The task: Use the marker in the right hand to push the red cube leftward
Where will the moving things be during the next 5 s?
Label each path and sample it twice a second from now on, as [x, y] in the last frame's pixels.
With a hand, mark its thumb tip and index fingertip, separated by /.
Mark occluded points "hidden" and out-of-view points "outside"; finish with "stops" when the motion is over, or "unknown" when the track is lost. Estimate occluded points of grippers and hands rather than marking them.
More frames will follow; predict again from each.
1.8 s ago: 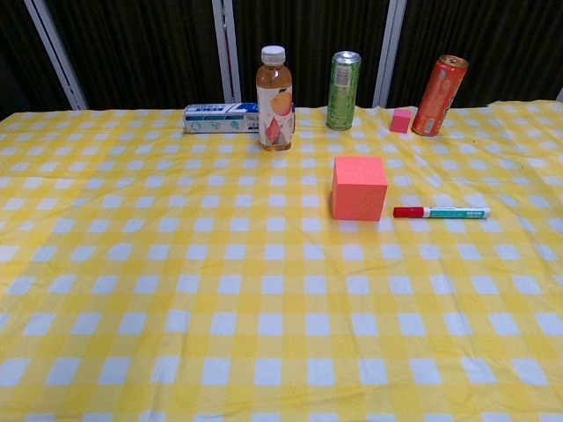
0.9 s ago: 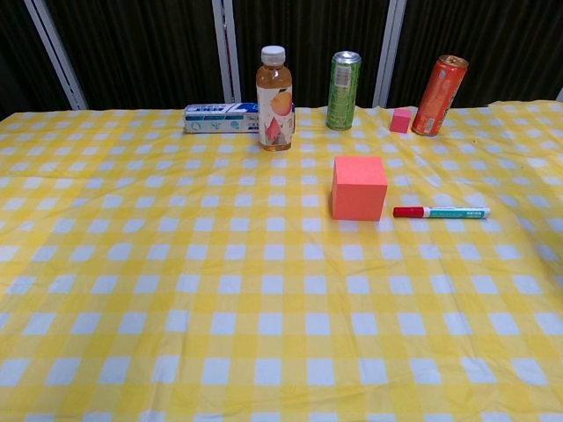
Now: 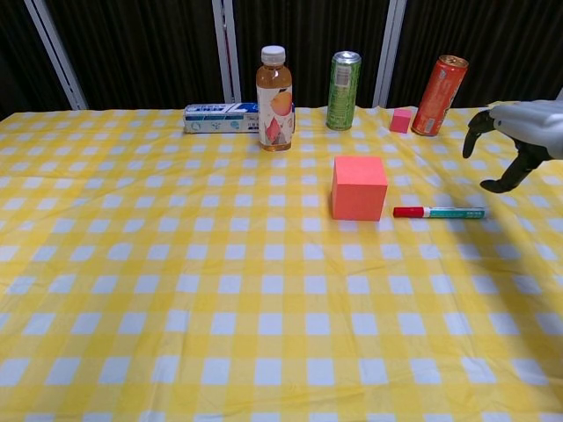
large red cube: [359, 188] [359, 188] [359, 188] [359, 188] [359, 188] [359, 188] [355, 188] [332, 186] [302, 187] [311, 191] [307, 191]
marker with red cap: [442, 213] [442, 213] [442, 213] [442, 213] [438, 211] [434, 200] [438, 183] [402, 184] [377, 188] [395, 182] [387, 181]
robot hand: [482, 184]/[466, 156] [466, 203]/[455, 180] [459, 212]/[448, 189] [460, 217]/[453, 199] [457, 219]/[454, 203] [453, 209]/[452, 194] [456, 192]/[456, 178] [420, 193]/[419, 179] [394, 199]/[393, 184] [412, 191]/[411, 177] [404, 190]/[404, 176]

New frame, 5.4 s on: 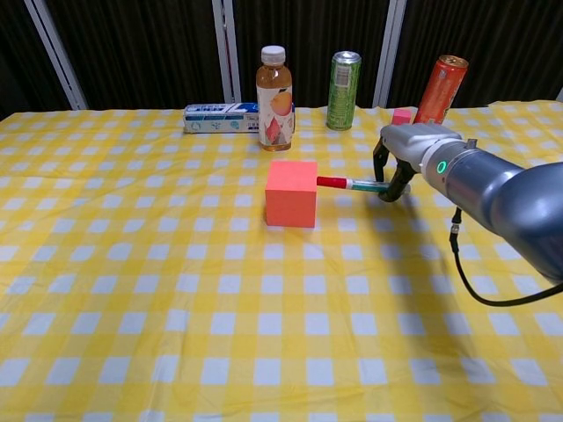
large red cube: [291, 193] [265, 200] [262, 200] [255, 201] [224, 204] [207, 209] [201, 211] stops
marker with red cap: [363, 186] [339, 193] [352, 191] [331, 194] [300, 199] [286, 206] [302, 198] [371, 183] [454, 185] [457, 203] [450, 215]
robot hand: [381, 196]/[380, 181] [357, 203]/[356, 188] [370, 200]/[369, 185] [352, 203]/[350, 187] [320, 208]/[318, 192] [306, 216]/[305, 200] [321, 207]/[321, 191] [391, 191]/[390, 176] [474, 193]/[473, 178] [483, 201]/[472, 171] [485, 199]/[461, 149]

